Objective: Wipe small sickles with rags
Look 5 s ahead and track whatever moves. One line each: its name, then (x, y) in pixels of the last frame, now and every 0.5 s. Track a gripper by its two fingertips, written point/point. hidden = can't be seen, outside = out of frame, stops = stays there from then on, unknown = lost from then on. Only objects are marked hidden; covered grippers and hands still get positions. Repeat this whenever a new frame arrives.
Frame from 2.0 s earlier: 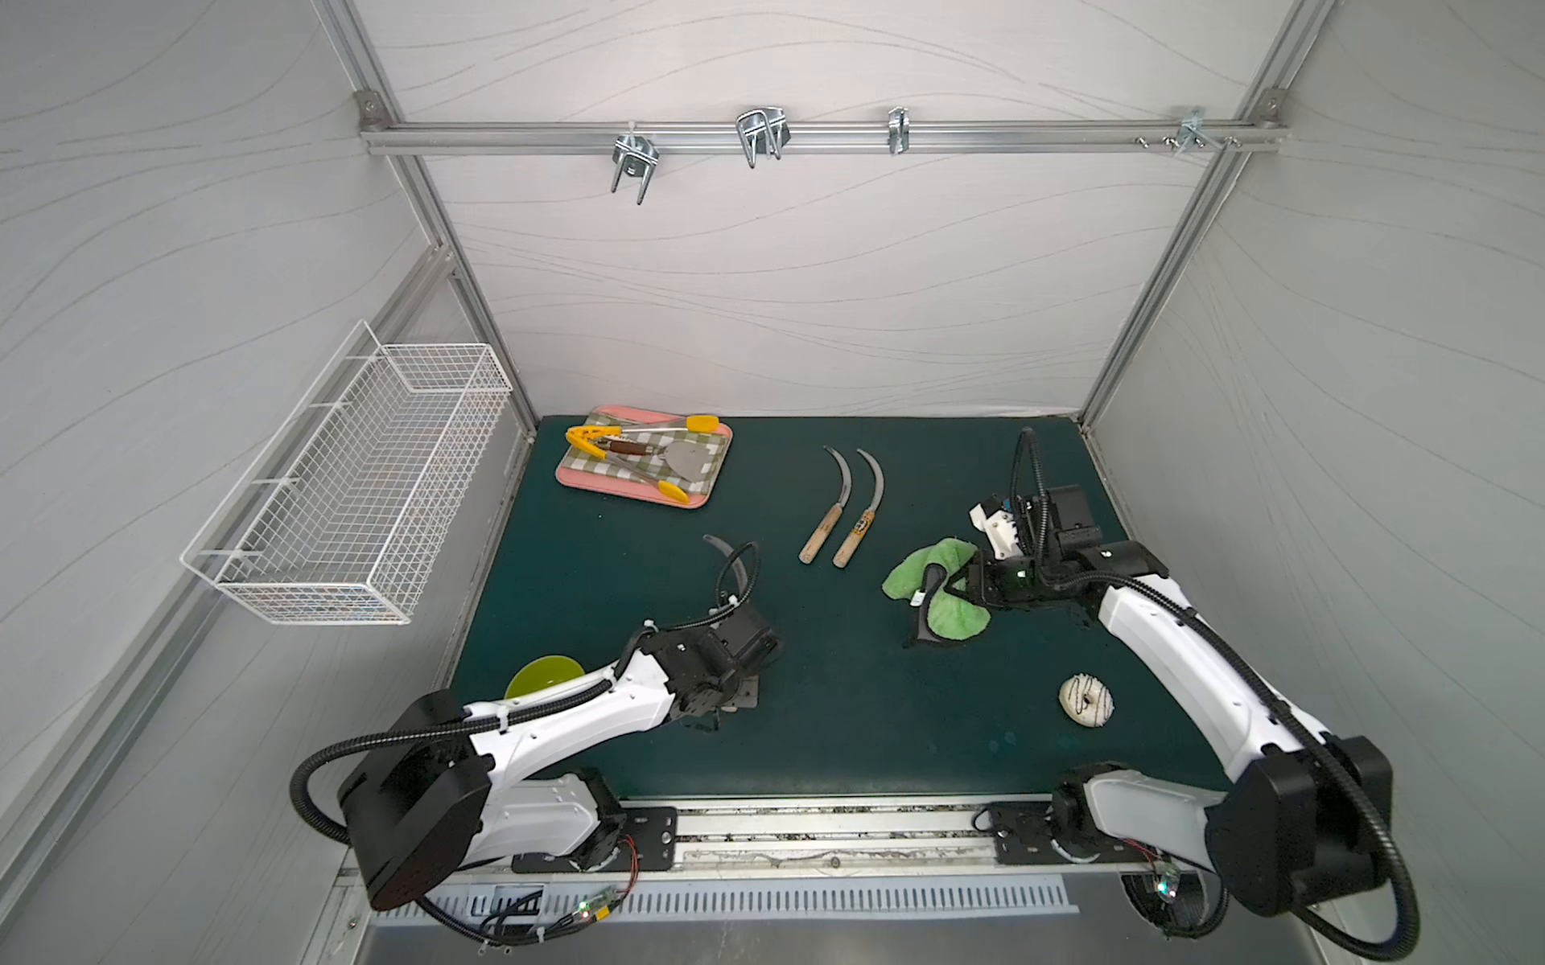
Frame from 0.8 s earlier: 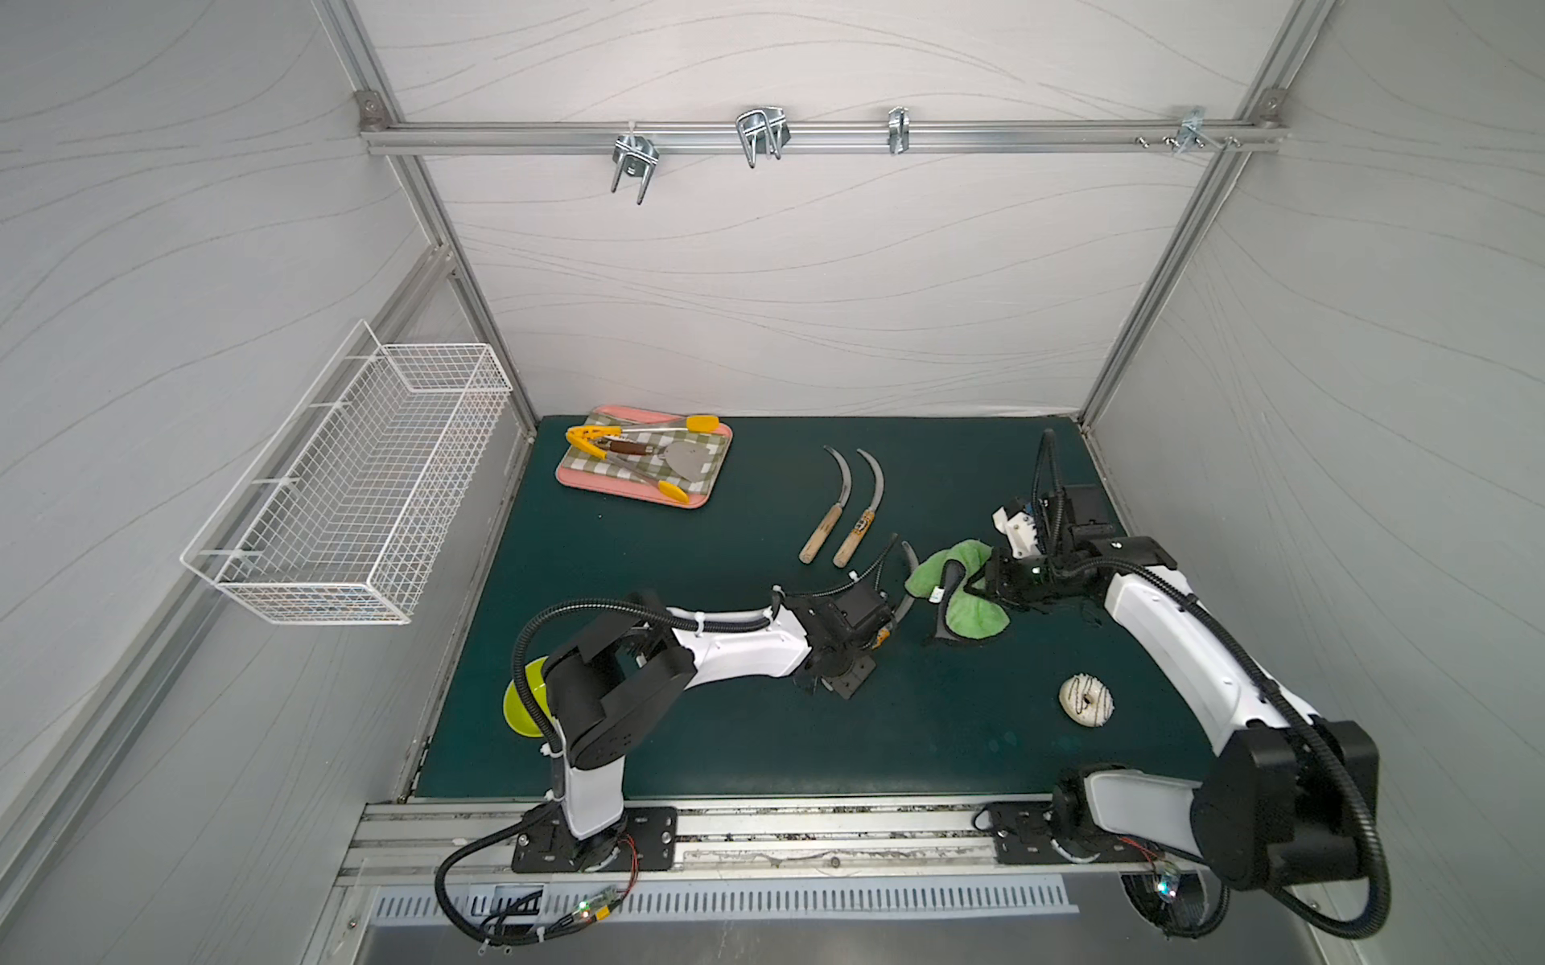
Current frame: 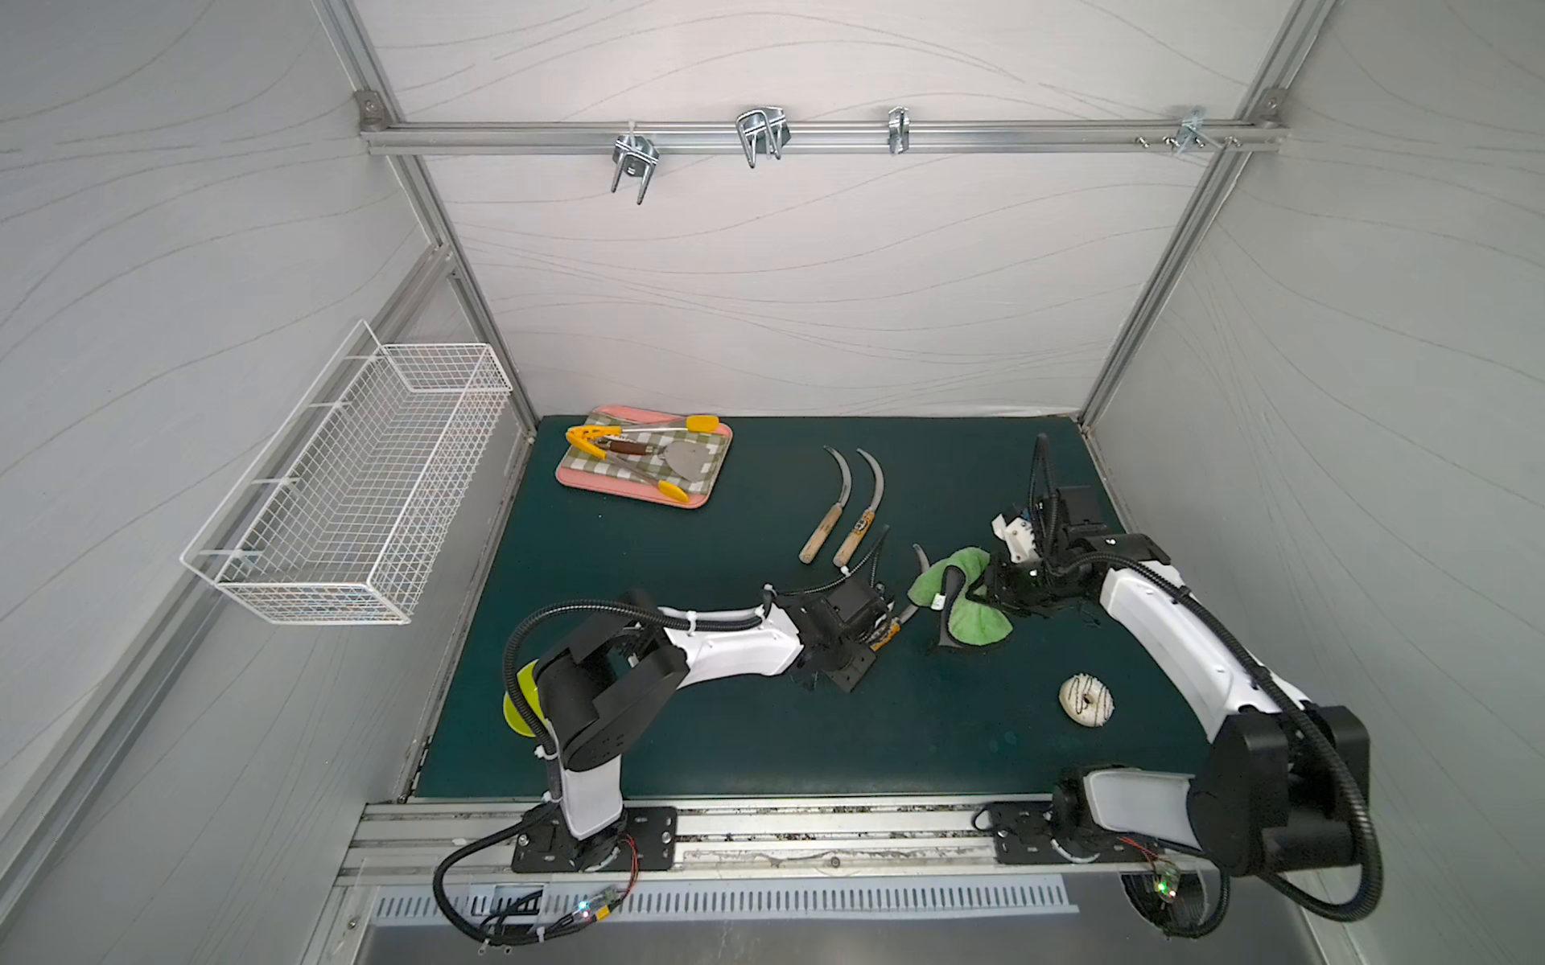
green rag with black trim: (961, 598) (963, 622) (970, 628) (978, 633) (970, 637) (970, 637) (970, 634) (948, 609) (925, 596) (896, 601) (881, 603)
left gripper: (872, 634)/(881, 644) (855, 649)/(864, 659) (856, 647)/(865, 657) (857, 645)/(866, 654) (853, 637)/(863, 647) stops
right gripper: (968, 586)/(970, 596) (968, 610)/(973, 620) (972, 608)/(982, 620) (976, 606)/(992, 620) (948, 604)/(967, 620) (946, 620)/(973, 632) (958, 632)/(970, 634) (945, 601)/(954, 609) (917, 589)/(925, 598) (888, 593)/(896, 603) (881, 596)/(888, 603)

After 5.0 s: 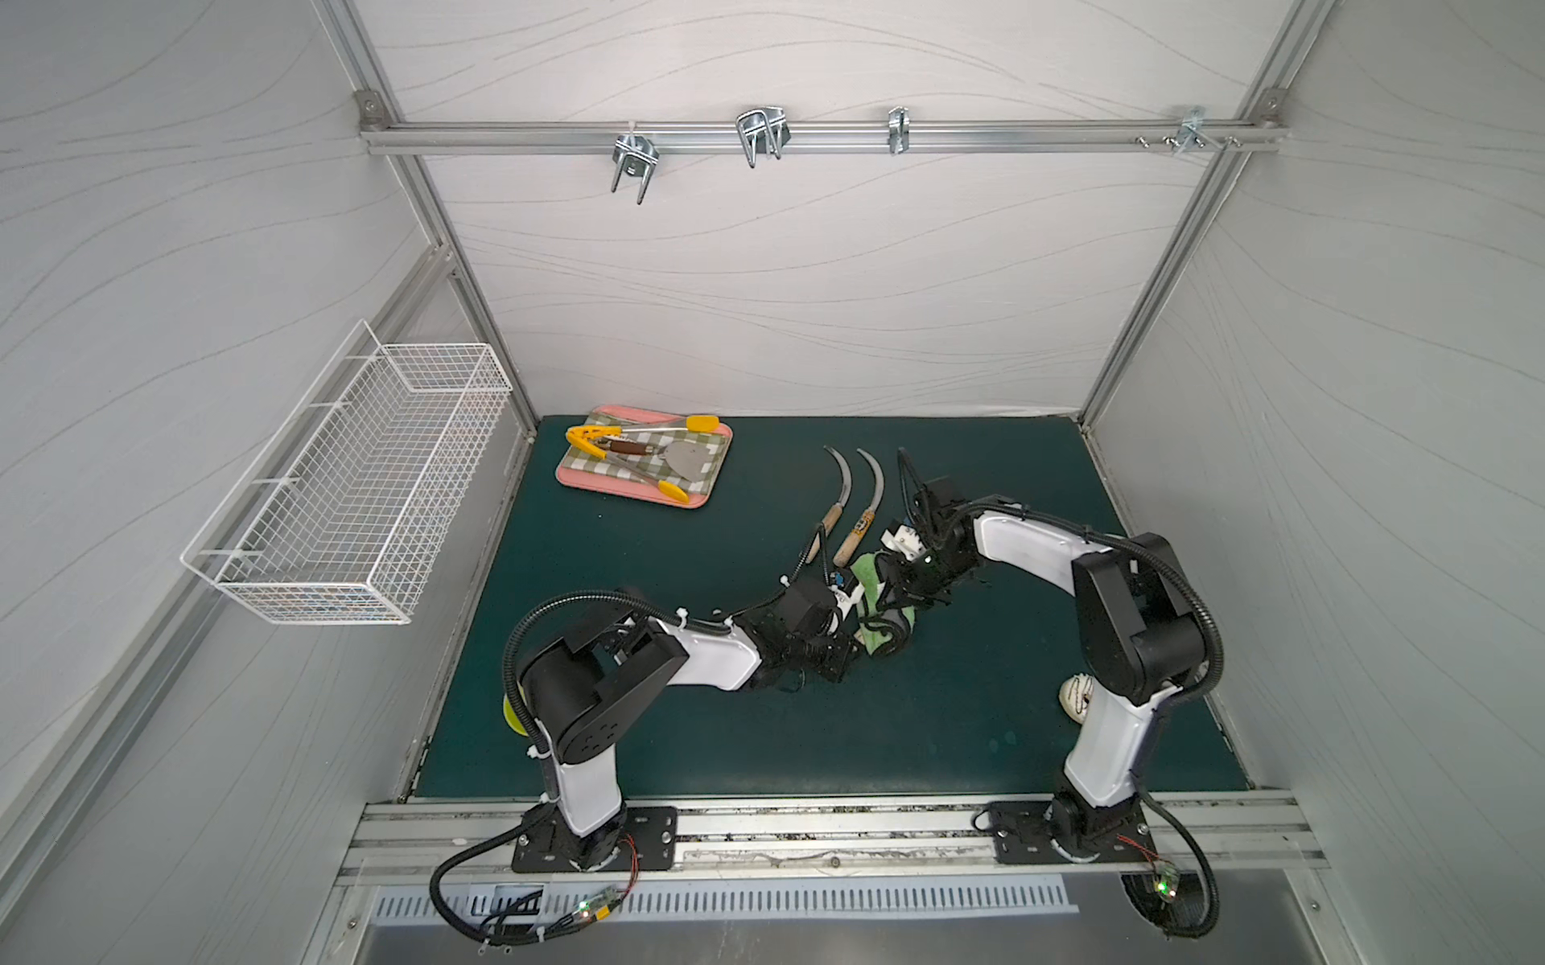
green rag with black trim: (881, 603) (896, 586) (920, 562) (881, 606) (886, 617) (903, 606) (895, 594) (887, 599) (898, 590) (922, 569) (949, 562)
right gripper: (881, 596)/(888, 603) (898, 581)/(908, 589) (922, 562)/(932, 567) (883, 598)/(892, 605) (887, 610)/(896, 614) (905, 601)/(915, 605) (897, 589)/(907, 595) (889, 594)/(899, 600) (900, 586)/(909, 592) (925, 566)/(932, 573) (947, 560)/(952, 569)

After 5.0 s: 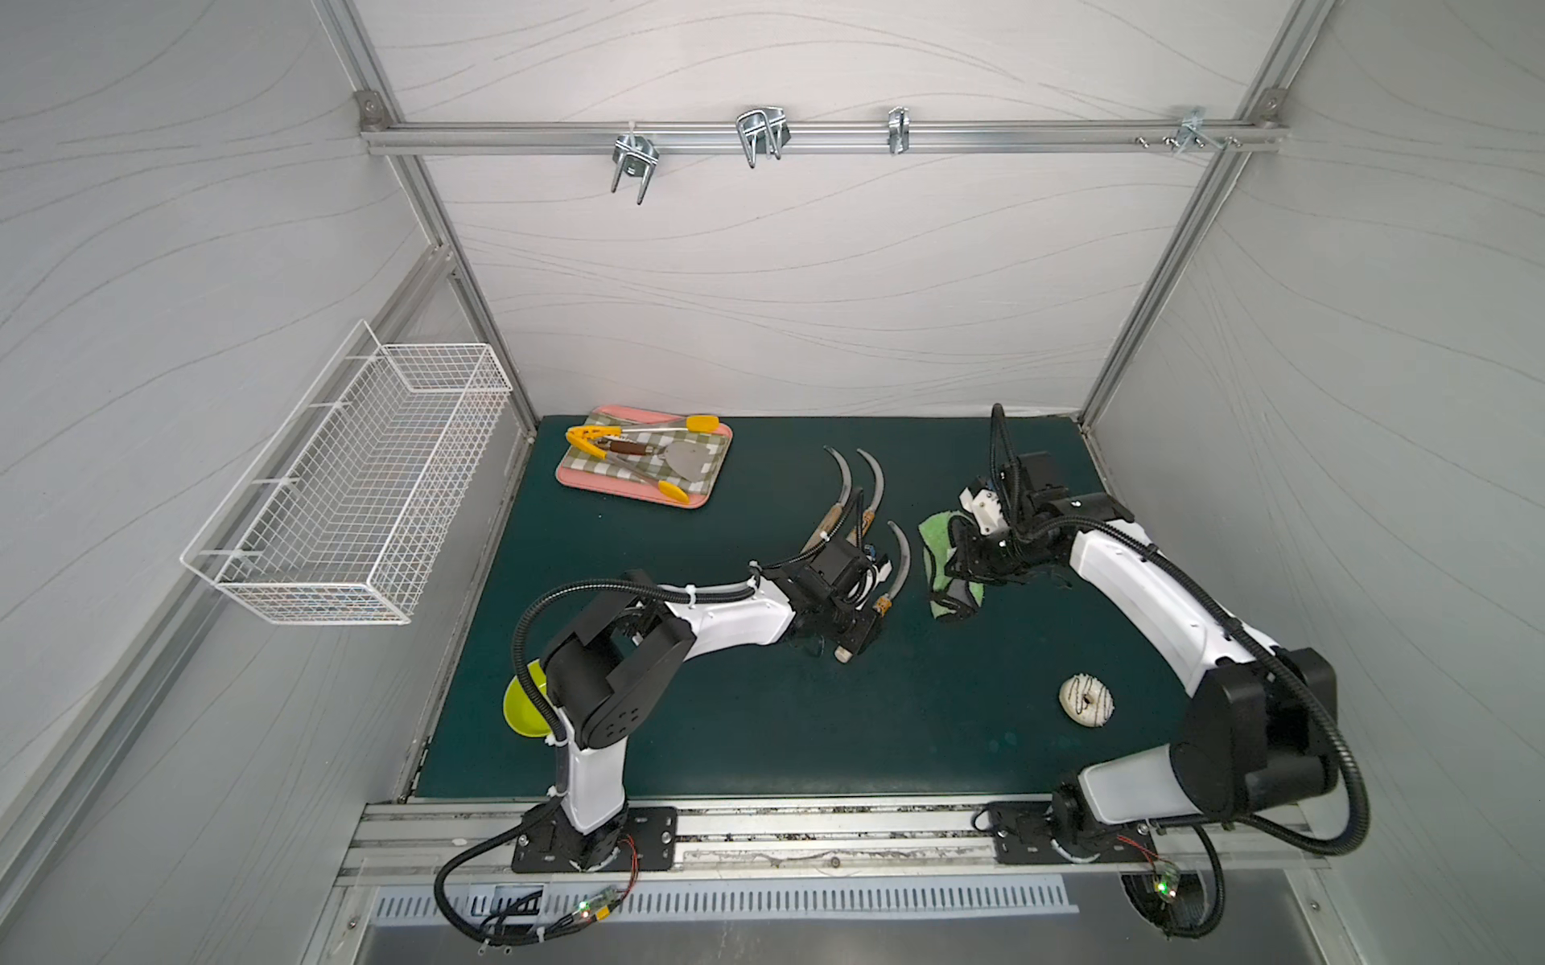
small sickle with wooden handle: (881, 601) (891, 603) (900, 625) stops
green rag with black trim: (951, 562) (946, 550) (922, 511) (926, 525) (932, 544) (931, 573) (927, 582) (927, 524) (931, 549) (932, 577) (926, 558)
left gripper: (862, 615)/(874, 622) (869, 618)/(879, 627) (876, 642)/(886, 651) stops
right gripper: (949, 560)/(954, 569) (942, 548)/(946, 557) (922, 507)/(927, 516) (928, 521)/(936, 527) (933, 541)/(942, 546) (932, 572)/(941, 577) (929, 575)/(939, 582) (927, 520)/(937, 525) (931, 547)/(941, 552) (933, 574)/(943, 580) (927, 553)/(937, 559)

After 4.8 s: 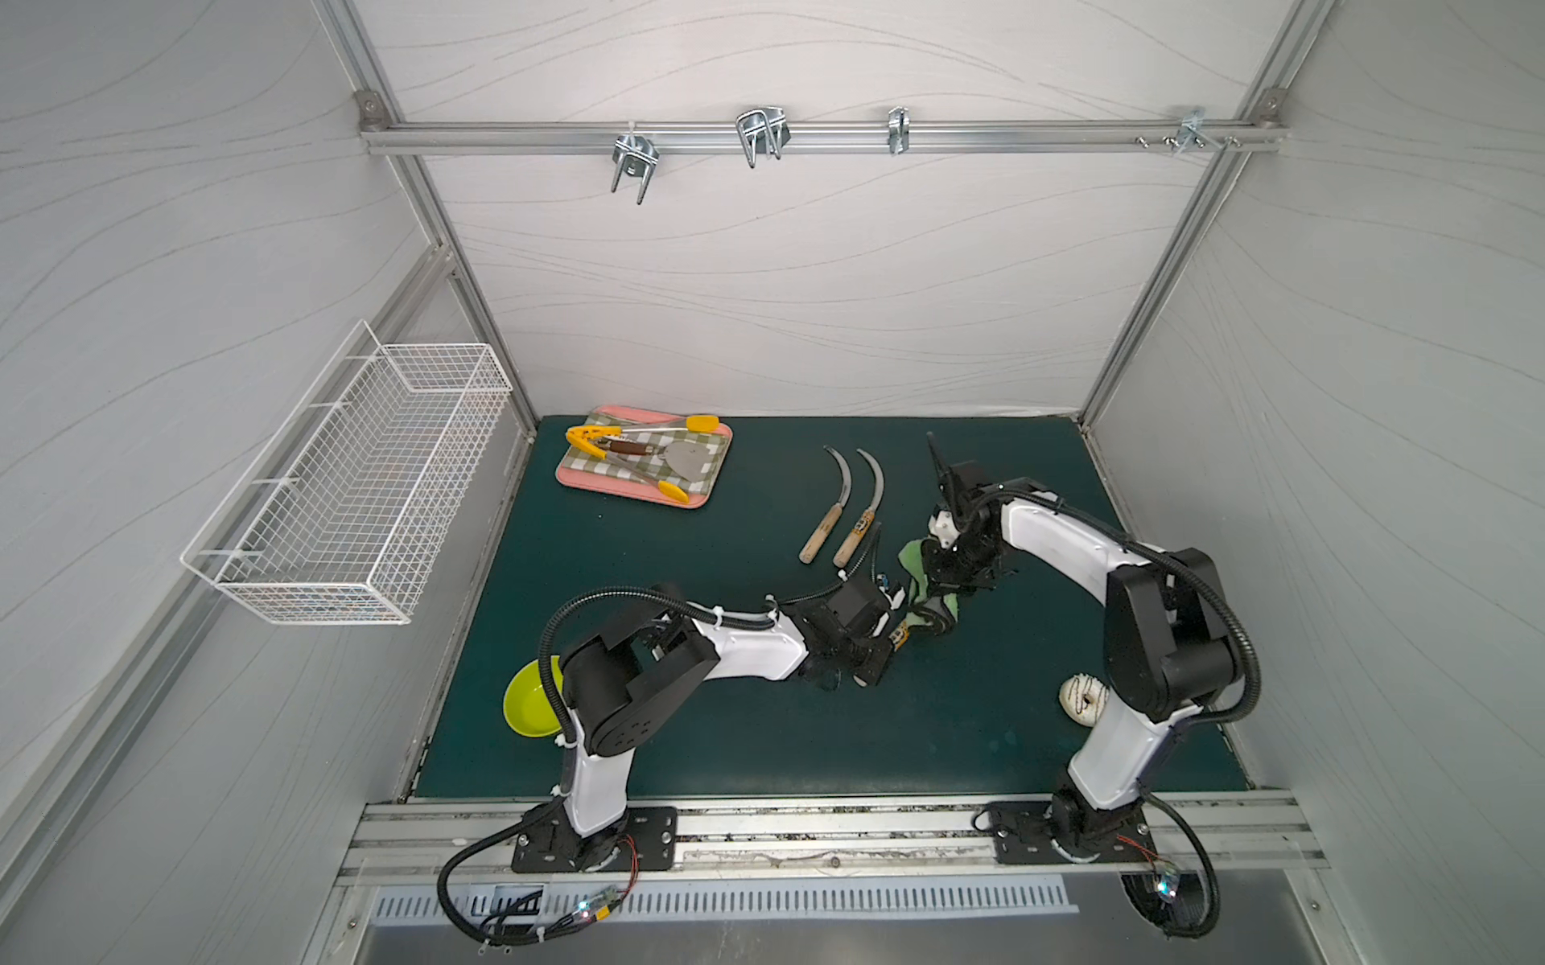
small sickle with wooden handle: (903, 627) (903, 627) (903, 627) (903, 627) (899, 623) (898, 622) (899, 622) (898, 616) (877, 586) (884, 569) (893, 543)
green rag with black trim: (927, 586) (925, 526) (929, 569) (929, 608) (966, 586) (971, 585) (970, 586) (969, 581) (965, 548) (968, 497) (954, 477)
left gripper: (884, 639)/(893, 649) (884, 639)/(893, 649) (884, 639)/(893, 649) (884, 639)/(893, 649) (886, 621)/(905, 637) (891, 614)/(911, 629) (897, 613)/(912, 626) (895, 609)/(907, 617) (875, 586)/(885, 593) (884, 578)/(886, 588) (895, 550)/(895, 560)
right gripper: (929, 579)/(939, 586) (925, 524)/(934, 528) (929, 569)/(939, 574) (929, 603)/(939, 608) (964, 583)/(969, 592) (969, 583)/(973, 592) (968, 584)/(973, 593) (966, 579)/(971, 589) (960, 550)/(964, 560) (963, 497)/(966, 507) (949, 479)/(951, 489)

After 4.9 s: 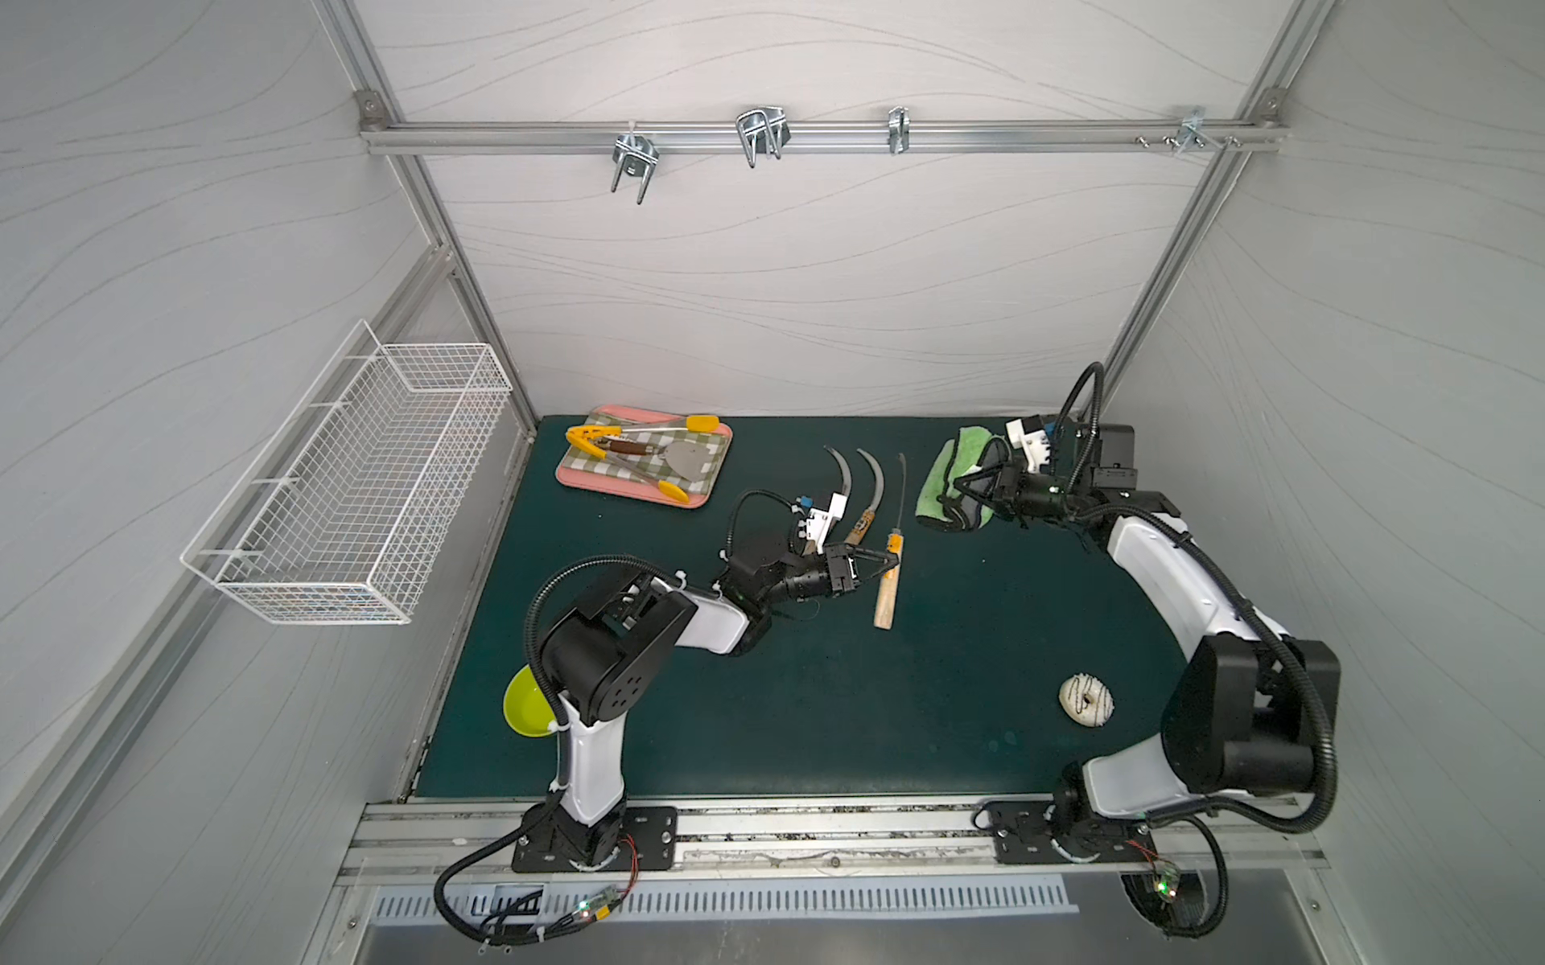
small sickle with wooden handle: (893, 548) (893, 524) (892, 508) (888, 526) (886, 524) (883, 522) (880, 525) (872, 505) (868, 496) (870, 514) (868, 512)
green rag with black trim: (958, 478) (936, 472) (916, 473) (908, 499) (904, 495) (901, 491) (896, 493) (893, 542) (897, 544) (900, 487) (890, 525)
left gripper: (896, 555)/(896, 565) (894, 531)/(894, 540) (892, 515)/(892, 525) (888, 533)/(888, 543) (886, 531)/(887, 541) (883, 530)/(885, 539) (880, 532)/(882, 542) (872, 508)/(873, 518) (869, 498)/(869, 507) (874, 520)/(874, 530) (872, 518)/(872, 528)
right gripper: (954, 480)/(956, 490) (929, 475)/(932, 484) (907, 476)/(909, 485) (888, 502)/(891, 511) (887, 497)/(890, 507) (887, 493)/(889, 503) (884, 497)/(886, 507) (884, 544)/(886, 554) (887, 546)/(889, 556) (884, 492)/(886, 502) (874, 528)/(876, 538)

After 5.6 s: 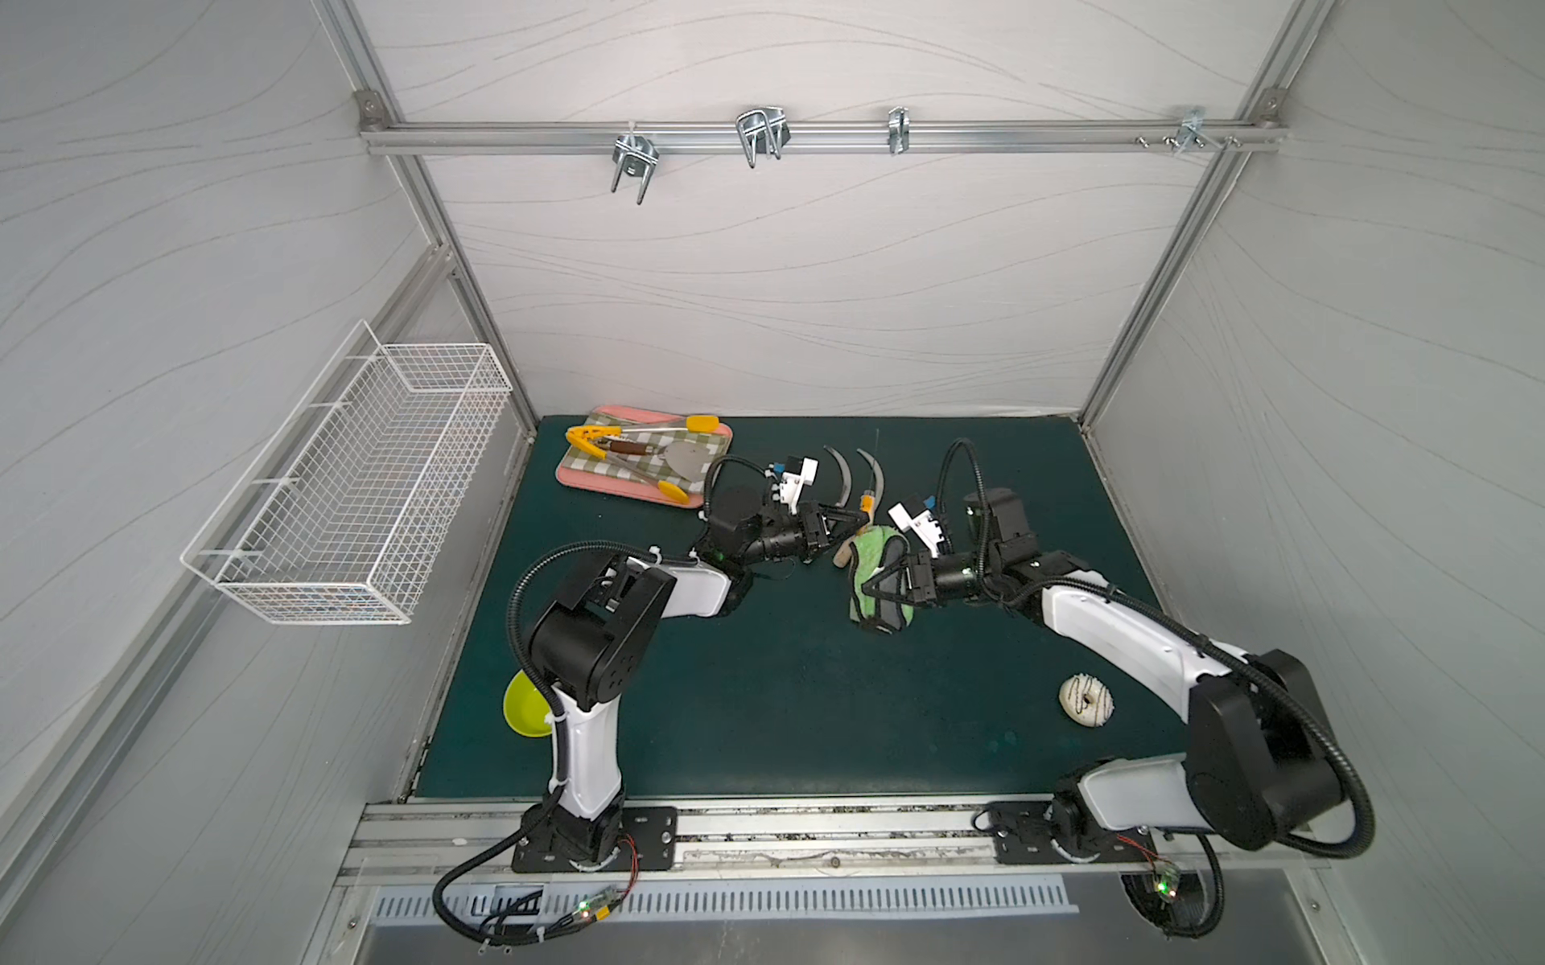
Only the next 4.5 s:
small sickle with wooden handle: (867, 509) (862, 519) (855, 533) (852, 538) (852, 540) (864, 555) stops
green rag with black trim: (881, 579) (929, 574) (925, 613) (903, 627) stops
left gripper: (869, 514)/(869, 524) (864, 521)/(864, 531) (857, 538)/(857, 548) (855, 543)/(855, 552) (855, 548)/(855, 557) (864, 560)/(864, 569) (872, 562)/(872, 574) (890, 570)/(873, 594) stops
right gripper: (867, 579)/(869, 589) (920, 574)/(922, 584) (920, 610)/(927, 618) (888, 603)/(910, 620) (886, 572)/(908, 589) (862, 536)/(876, 555) (864, 536)/(874, 550) (874, 526)/(880, 536) stops

